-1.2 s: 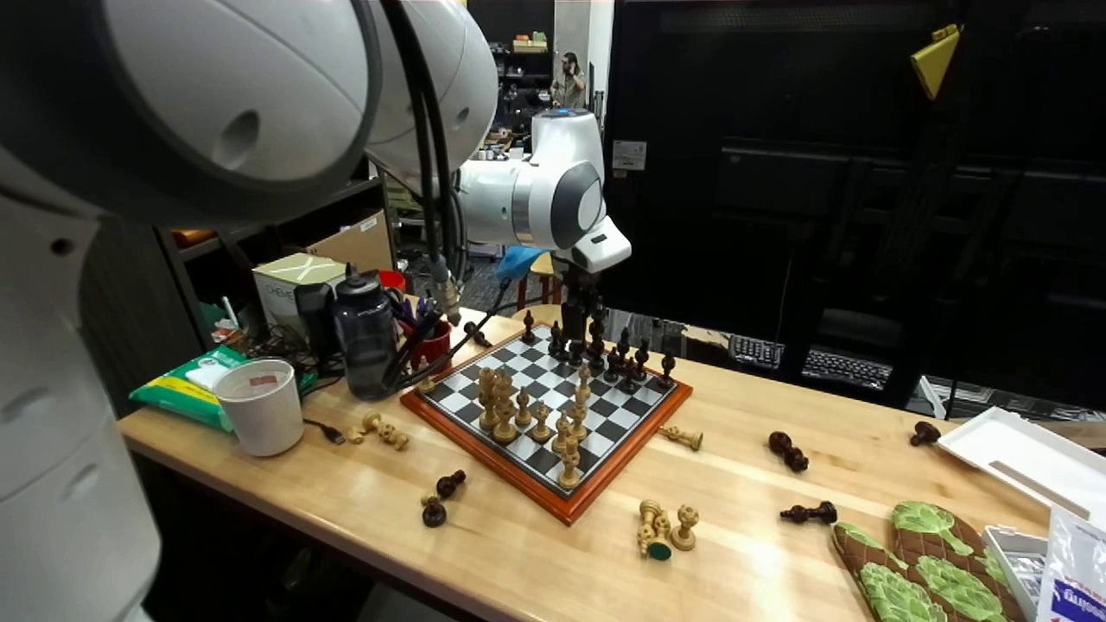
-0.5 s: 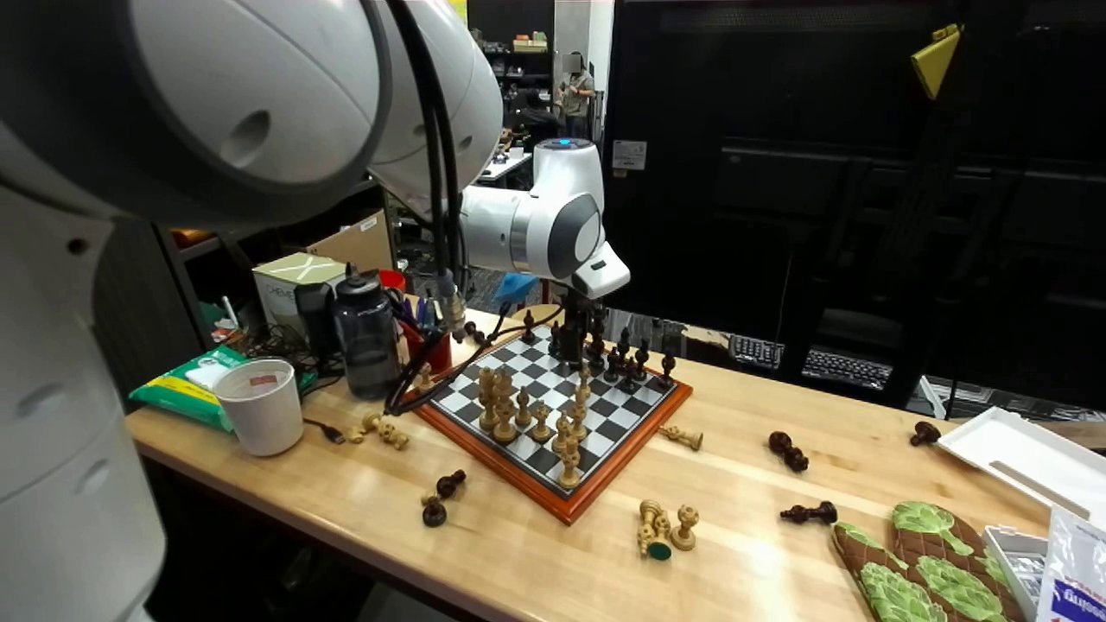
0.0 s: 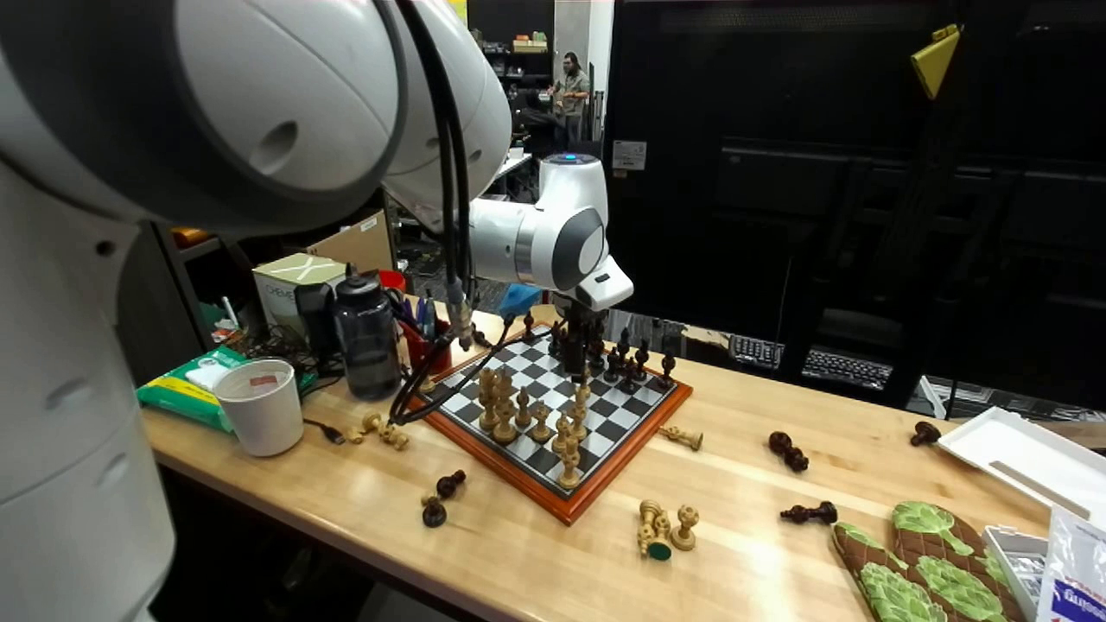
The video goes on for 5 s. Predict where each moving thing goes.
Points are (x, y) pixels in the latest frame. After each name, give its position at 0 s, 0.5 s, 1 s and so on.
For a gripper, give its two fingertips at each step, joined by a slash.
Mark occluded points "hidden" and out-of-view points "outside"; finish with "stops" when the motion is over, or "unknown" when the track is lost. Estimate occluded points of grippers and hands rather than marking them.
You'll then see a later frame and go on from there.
light wooden chess piece: (584, 384) (584, 384) (584, 384) (584, 382) (589, 369) (604, 353) (612, 365) (601, 392) (589, 420) (582, 432) (579, 442)
gripper: (580, 381)/(588, 346) (579, 392)/(587, 360) (584, 383)/(586, 371) (585, 377)/(586, 372) (591, 363)/(592, 358) (608, 342)/(609, 337) (615, 356)/(617, 350) (606, 392)/(608, 386) (591, 413)/(594, 407) (584, 423)/(587, 418) (581, 431)/(583, 426)

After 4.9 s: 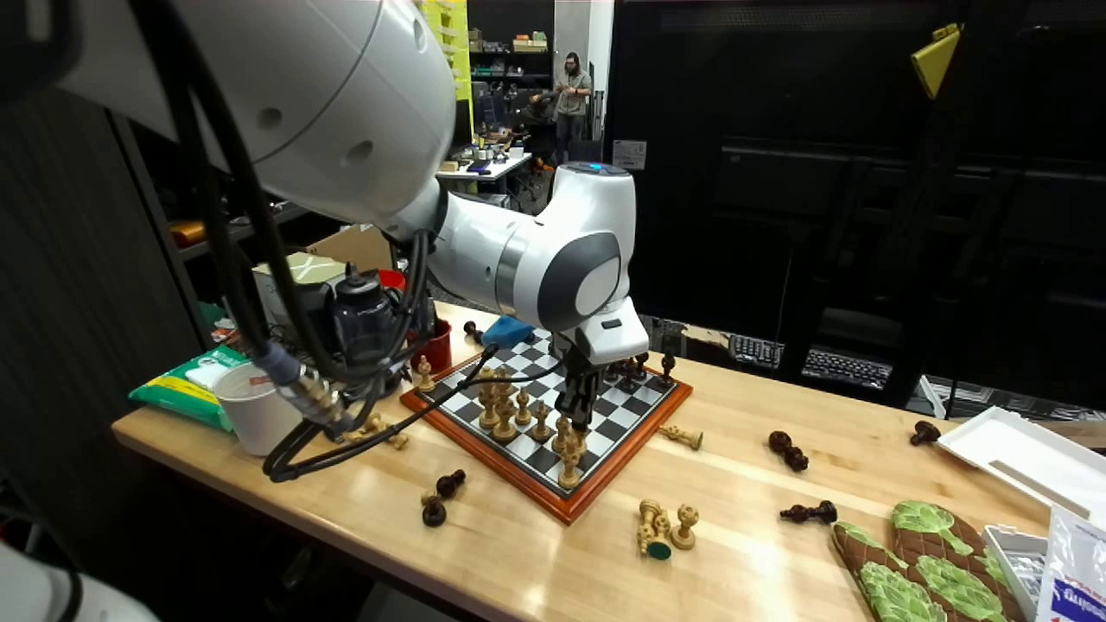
gripper: (581, 429)/(584, 424) (580, 435)/(583, 429) (579, 437)/(586, 425) (575, 442)/(592, 408) (584, 417)/(604, 374) (583, 395)/(598, 351) (567, 393)/(569, 348) (527, 406)/(508, 364) (504, 414)/(459, 376) (505, 416)/(455, 379) (535, 417)/(473, 387)

